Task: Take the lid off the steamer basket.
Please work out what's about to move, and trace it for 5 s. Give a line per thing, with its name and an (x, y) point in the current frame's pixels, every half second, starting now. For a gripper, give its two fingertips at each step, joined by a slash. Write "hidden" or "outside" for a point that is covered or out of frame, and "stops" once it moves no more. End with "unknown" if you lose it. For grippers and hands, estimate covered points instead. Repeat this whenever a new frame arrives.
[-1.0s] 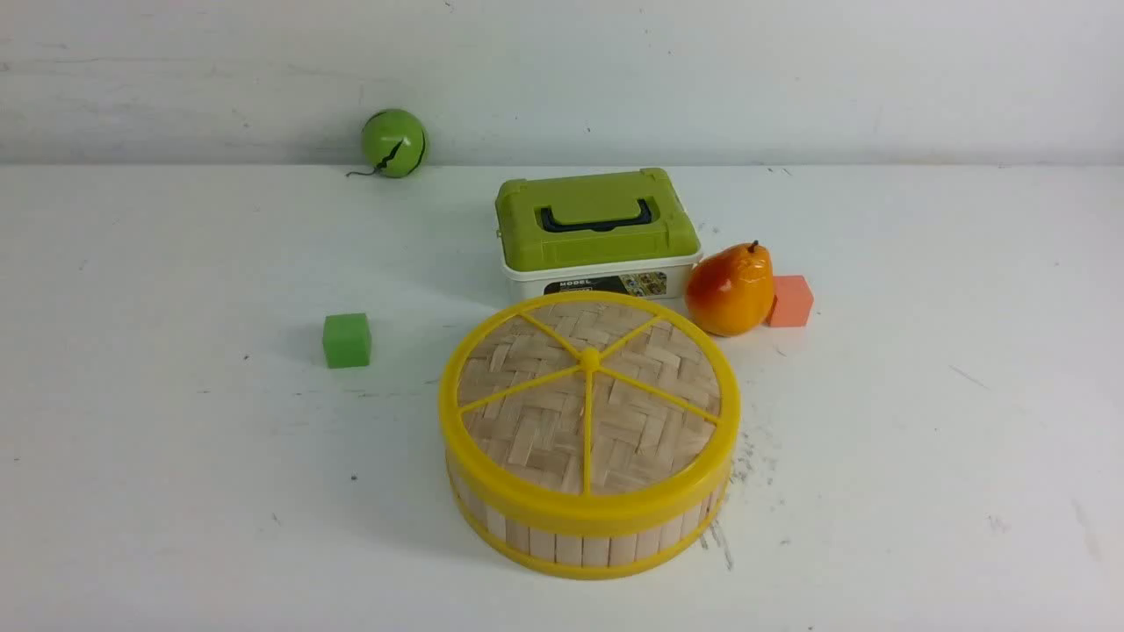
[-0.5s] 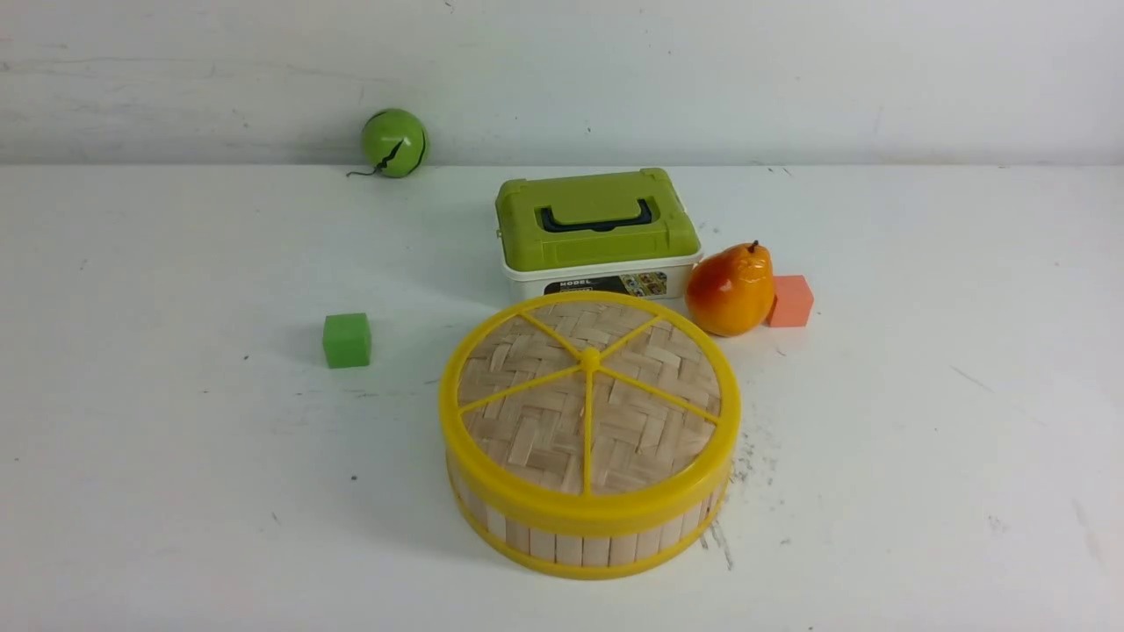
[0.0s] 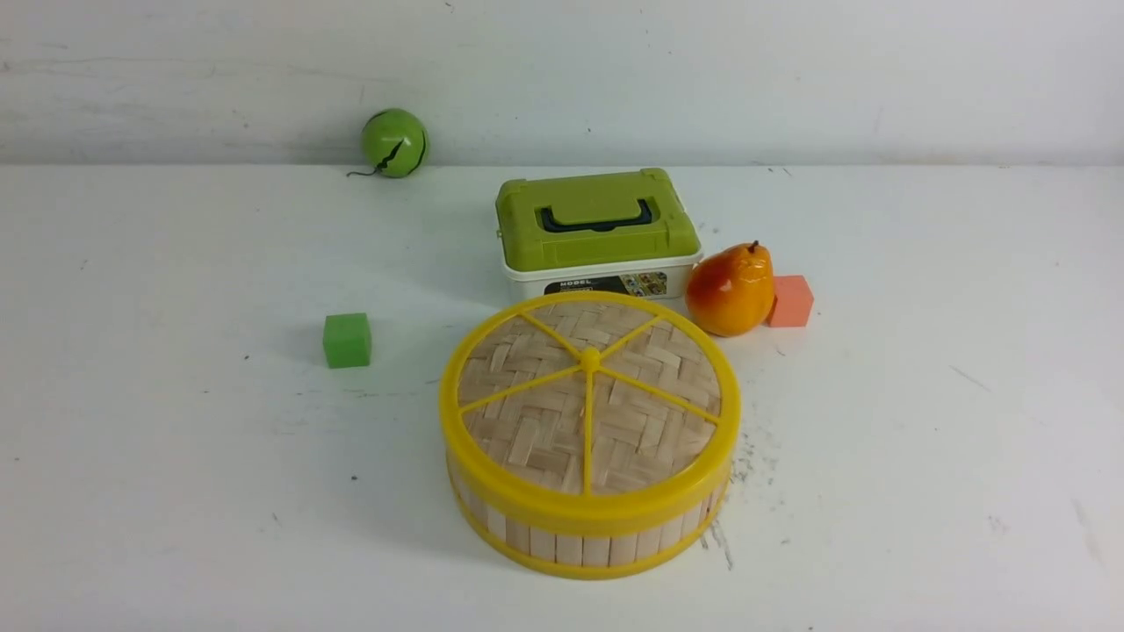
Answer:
yellow-rimmed woven steamer lid: (590, 409) (590, 409) (590, 409) (590, 409) (590, 409) (590, 409) (595, 405) (610, 392) (910, 390) (900, 442) (895, 449)
robot's right gripper: outside outside outside outside (1053, 411)/(1054, 410) (738, 335)/(744, 330) (587, 351)/(627, 321) (588, 345)/(600, 337) (897, 314)/(912, 308) (897, 396)/(912, 392) (906, 354)/(948, 348)

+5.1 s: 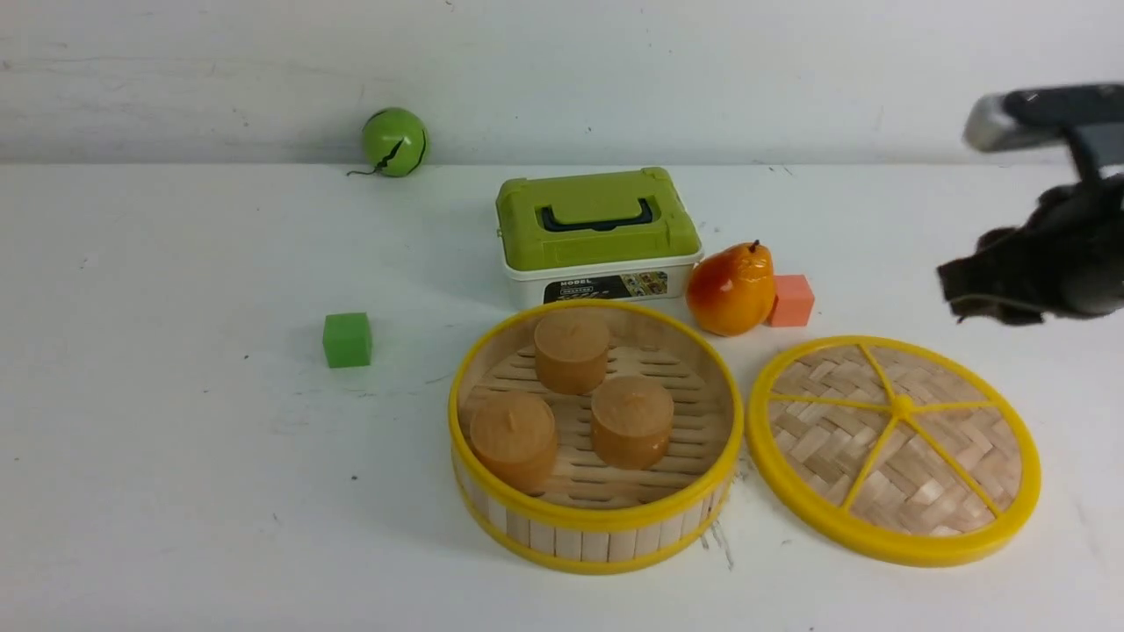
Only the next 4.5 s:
robot's right gripper: (947, 299)/(985, 294) outside outside outside outside outside outside stops

